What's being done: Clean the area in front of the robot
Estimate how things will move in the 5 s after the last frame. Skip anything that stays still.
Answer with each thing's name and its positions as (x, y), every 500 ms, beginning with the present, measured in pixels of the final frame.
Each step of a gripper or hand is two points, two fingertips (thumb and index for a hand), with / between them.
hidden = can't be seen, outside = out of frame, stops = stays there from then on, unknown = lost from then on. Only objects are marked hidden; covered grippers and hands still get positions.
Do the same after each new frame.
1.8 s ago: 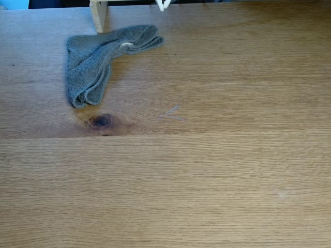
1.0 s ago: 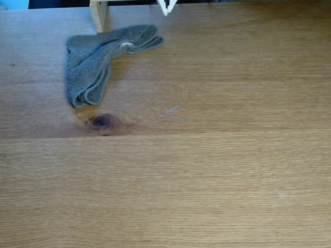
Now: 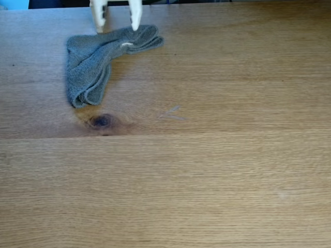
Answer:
grey cloth: (102, 59) (102, 59) (100, 59) (94, 59) (109, 45) (171, 43) (206, 70) (199, 104) (163, 127) (178, 91) (204, 102)
white robot gripper: (101, 27)/(135, 30) (91, 42)/(120, 47) (83, 54)/(105, 61) (83, 55)/(94, 59) (95, 38)/(105, 42) (154, 35)/(165, 33) (192, 65)/(203, 58) (186, 103)/(197, 97) (151, 120)/(163, 119) (168, 88)/(179, 87) (193, 101)/(205, 97)
human hand: outside outside (286, 24)/(278, 27) (311, 17)/(302, 23) outside outside outside outside outside outside outside

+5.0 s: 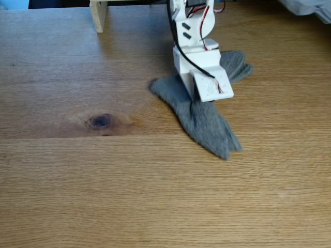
grey cloth: (204, 102) (142, 127) (183, 103) (207, 101) (162, 105) (108, 88) (66, 58) (62, 57) (64, 60) stops
white robot gripper: (193, 101)/(205, 97) (129, 123)/(141, 126) (172, 102)/(183, 101) (194, 100)/(206, 96) (149, 102)/(160, 102) (96, 82)/(106, 86) (54, 47)/(65, 53) (54, 42)/(68, 51) (68, 49)/(79, 52) (102, 40)/(110, 41) (135, 32)/(140, 30)

